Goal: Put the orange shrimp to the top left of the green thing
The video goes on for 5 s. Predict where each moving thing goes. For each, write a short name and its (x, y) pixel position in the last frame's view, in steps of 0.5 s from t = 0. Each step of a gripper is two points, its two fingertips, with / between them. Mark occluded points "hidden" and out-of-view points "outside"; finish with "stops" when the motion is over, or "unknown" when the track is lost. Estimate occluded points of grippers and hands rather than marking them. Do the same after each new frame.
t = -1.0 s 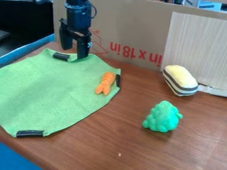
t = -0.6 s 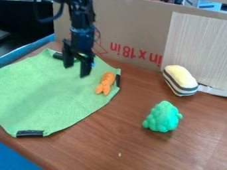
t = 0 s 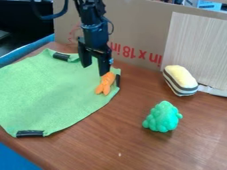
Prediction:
black robot gripper: (87, 66)/(104, 75) (88, 68)/(106, 75) (90, 70)/(109, 76) (92, 77)/(108, 82) (97, 81)/(105, 84) (99, 82)/(103, 83) (99, 79)/(105, 81) (98, 72)/(110, 75) (97, 66)/(114, 70) (97, 72)/(115, 78) (98, 77)/(111, 81)

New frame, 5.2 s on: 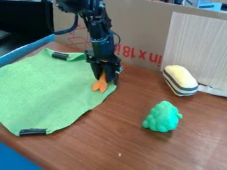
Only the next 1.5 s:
orange toy shrimp: (103, 81) (107, 75) (127, 81) (143, 94)
black robot gripper: (99, 79)/(109, 82) (103, 73)/(113, 76) (124, 78)/(135, 83) (137, 89)/(151, 95)

